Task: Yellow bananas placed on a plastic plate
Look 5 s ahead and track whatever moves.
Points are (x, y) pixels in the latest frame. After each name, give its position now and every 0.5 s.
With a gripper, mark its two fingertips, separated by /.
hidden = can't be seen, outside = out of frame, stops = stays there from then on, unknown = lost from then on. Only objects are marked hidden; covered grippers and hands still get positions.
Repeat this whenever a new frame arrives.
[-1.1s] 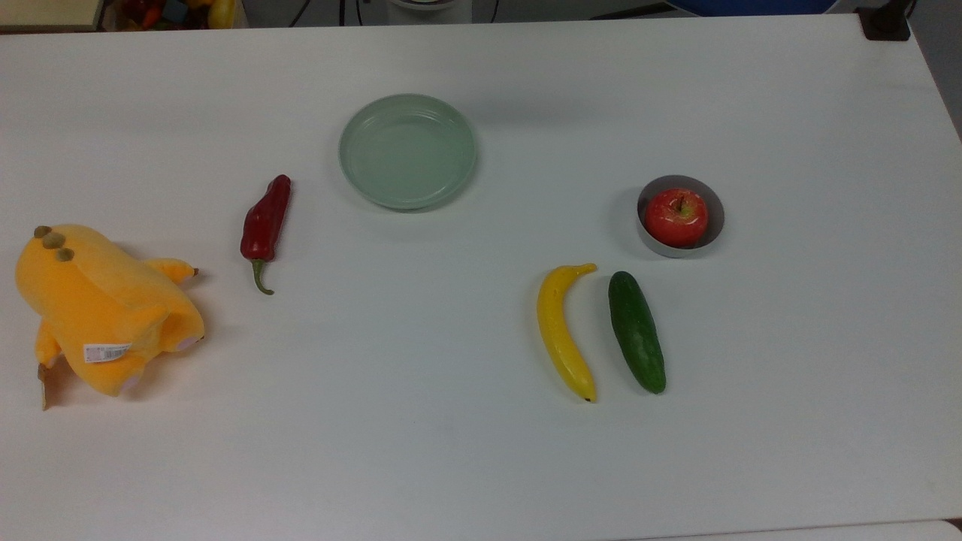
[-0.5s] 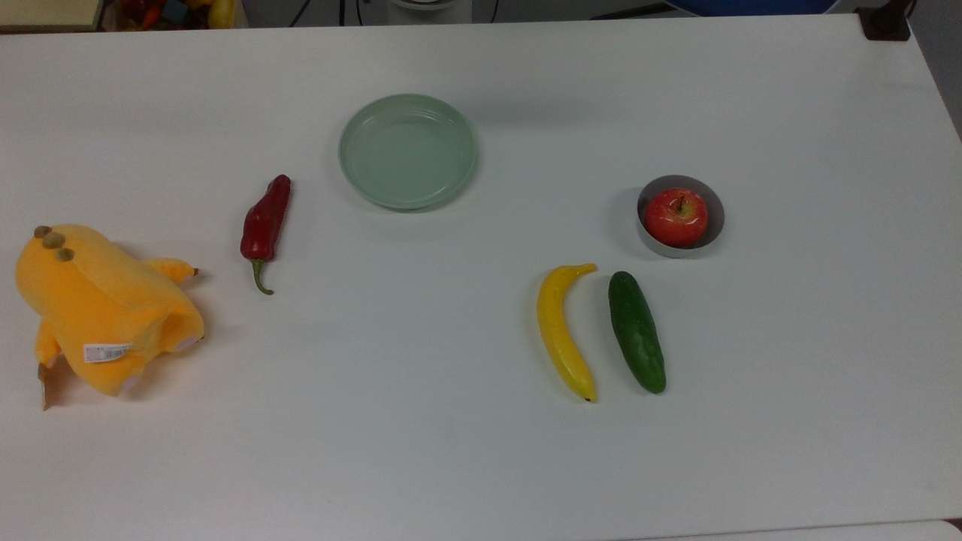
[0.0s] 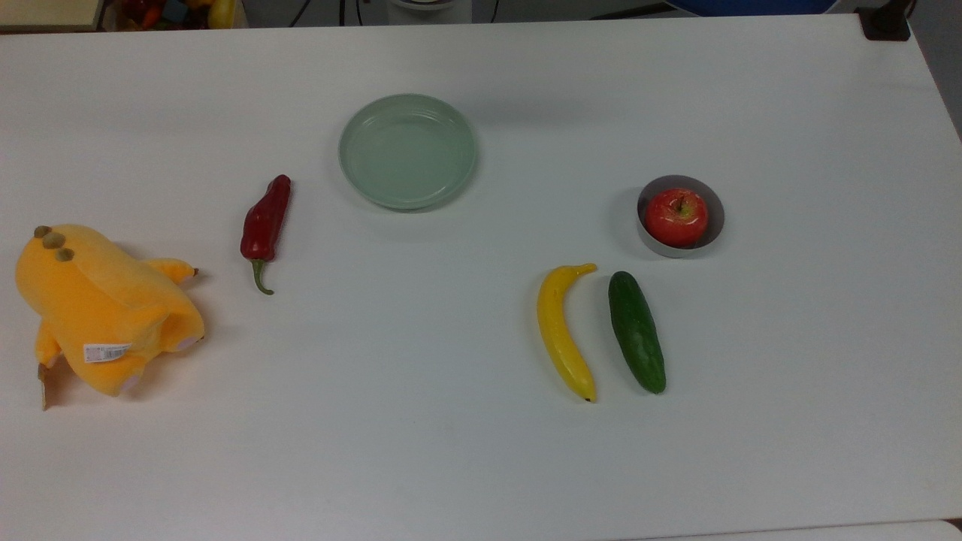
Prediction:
yellow banana: (561, 329) (561, 329) (561, 329) (561, 329) (561, 329) (561, 329) (560, 329) (552, 325) (490, 225) (437, 139) (402, 122)
gripper: outside outside (423, 79)/(506, 69) (443, 204)/(522, 196) (482, 274)/(555, 265) (501, 308)/(569, 300) (519, 316)/(566, 311) (526, 321)/(550, 318) (459, 217)/(485, 216) (398, 112)/(424, 112) (355, 102)/(379, 104)

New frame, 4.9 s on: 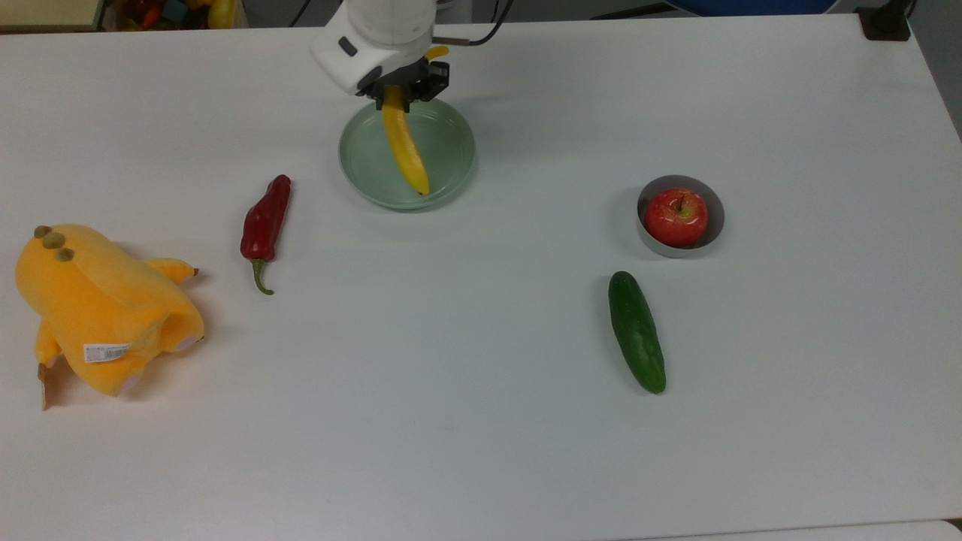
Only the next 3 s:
yellow banana: (404, 119) (392, 137) stops
gripper: (361, 97)/(385, 99) (350, 115)/(373, 117) (326, 103)/(387, 111) (313, 55)/(386, 67) outside/(390, 9) outside outside

